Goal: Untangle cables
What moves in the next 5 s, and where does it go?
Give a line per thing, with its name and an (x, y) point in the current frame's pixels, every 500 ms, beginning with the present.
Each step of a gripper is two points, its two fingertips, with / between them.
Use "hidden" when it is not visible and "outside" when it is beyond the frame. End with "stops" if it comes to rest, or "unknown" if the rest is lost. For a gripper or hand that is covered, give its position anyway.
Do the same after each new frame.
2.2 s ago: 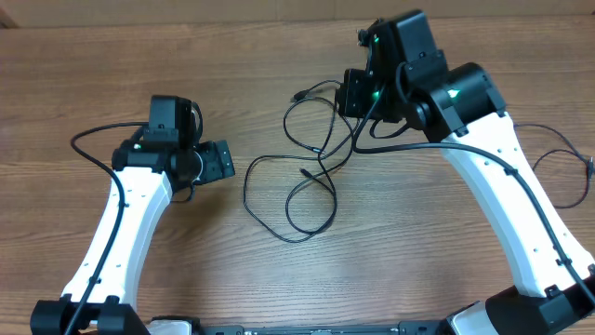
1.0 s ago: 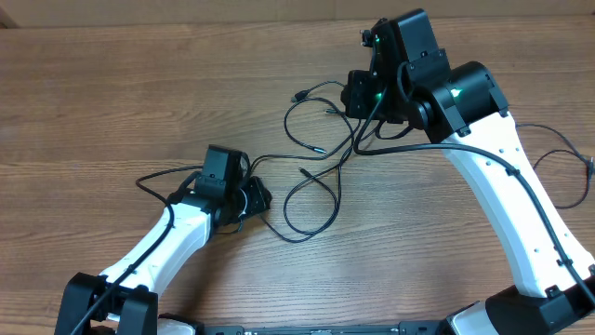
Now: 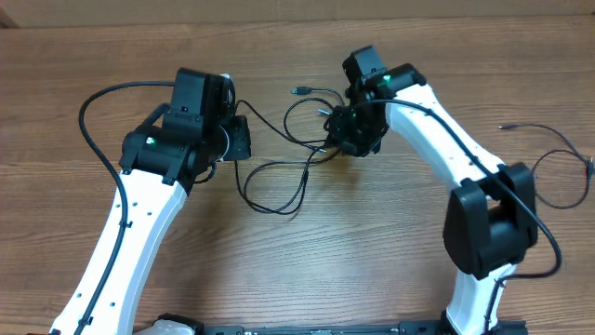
short black USB cable: (288, 149) (277, 149) (259, 151) (233, 156) (220, 153) (252, 156) (288, 154) (312, 163) (299, 167) (289, 172) (290, 174)
long black cable: (301, 151) (296, 152) (308, 151) (346, 147) (410, 128) (498, 158) (491, 173) (497, 172) stops
robot's left gripper: (236, 136)/(236, 136) (213, 140)/(213, 140) (213, 145)/(214, 145) (201, 143)/(201, 143) (169, 142)/(169, 142) (212, 143)/(212, 142) (259, 132)/(259, 132) (252, 140)/(278, 143) (187, 149)/(216, 138) (137, 167)/(166, 141) (137, 169)/(166, 143)
robot's right gripper: (328, 146)/(340, 151) (310, 149)/(323, 156) (307, 145)/(321, 152) (355, 162)/(355, 162) (519, 91)/(519, 91) outside (573, 80)/outside (480, 77)/(523, 96) (378, 113)/(418, 119) (255, 172)/(290, 154) (209, 202)/(234, 180)

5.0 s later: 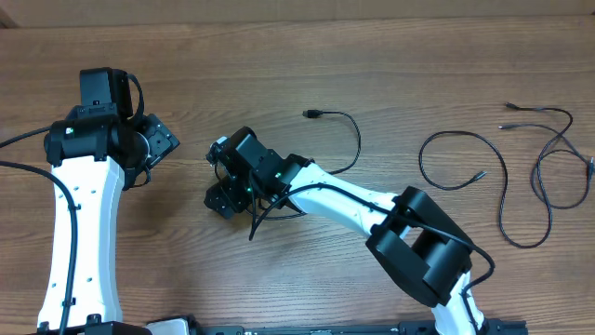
short black USB cable: (290, 174) (324, 154) (404, 106) (514, 114) (522, 127) (514, 115) stops
robot's left gripper: (137, 169)/(166, 143) (137, 170)/(166, 144) (140, 168)/(170, 144) (143, 166)/(173, 142) (163, 150)/(198, 132) (201, 127)/(249, 126) (167, 200)/(218, 190) (155, 197)/(208, 189) (136, 241)/(192, 230) (138, 251)/(193, 240) (138, 251)/(193, 240)
robot's right gripper: (209, 202)/(234, 180) (231, 195)/(232, 195) (399, 98)/(399, 98) outside outside (445, 74)/(489, 85) (424, 122)/(473, 133) (439, 133)/(491, 140) (446, 159)/(499, 164) (440, 153)/(492, 158) (456, 145)/(514, 143)

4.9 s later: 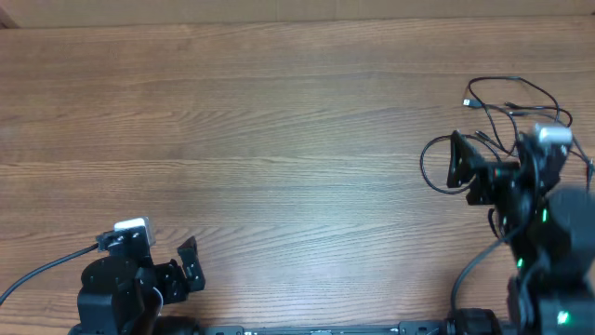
robot's left gripper: (138, 251)/(193, 240) (138, 251)/(193, 240) (138, 251)/(193, 240) (138, 251)/(193, 240) (138, 251)/(193, 240) (138, 252)/(193, 241) (140, 215)/(191, 206) (140, 185)/(194, 183) (156, 197)/(206, 196) stops
robot's right gripper: (456, 135)/(514, 135) (441, 175)/(497, 165) (431, 183)/(485, 175) (422, 190)/(472, 184) stops

